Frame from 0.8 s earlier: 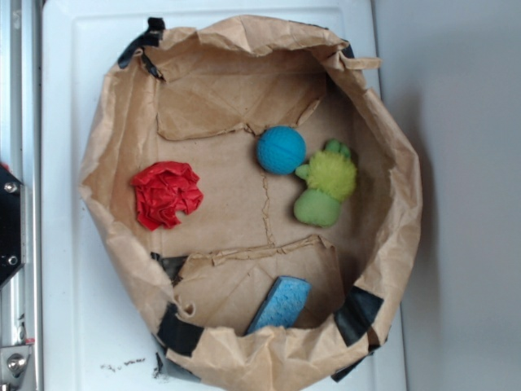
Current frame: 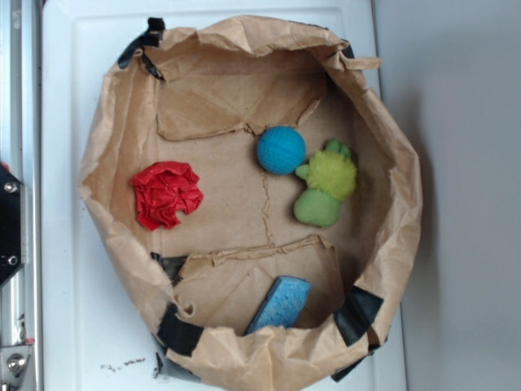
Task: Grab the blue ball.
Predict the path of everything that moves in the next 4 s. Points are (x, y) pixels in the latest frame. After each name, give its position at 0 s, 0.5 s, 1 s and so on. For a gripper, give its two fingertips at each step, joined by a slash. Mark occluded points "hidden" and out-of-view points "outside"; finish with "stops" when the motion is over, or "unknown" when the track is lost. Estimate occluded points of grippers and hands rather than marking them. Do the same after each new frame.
black robot gripper: outside outside (164, 173)/(241, 184) (223, 158)/(294, 168) (234, 155)/(304, 165) (242, 149)/(309, 159) (249, 143)/(313, 154) (254, 141)/(309, 152) (257, 143)/(300, 152)

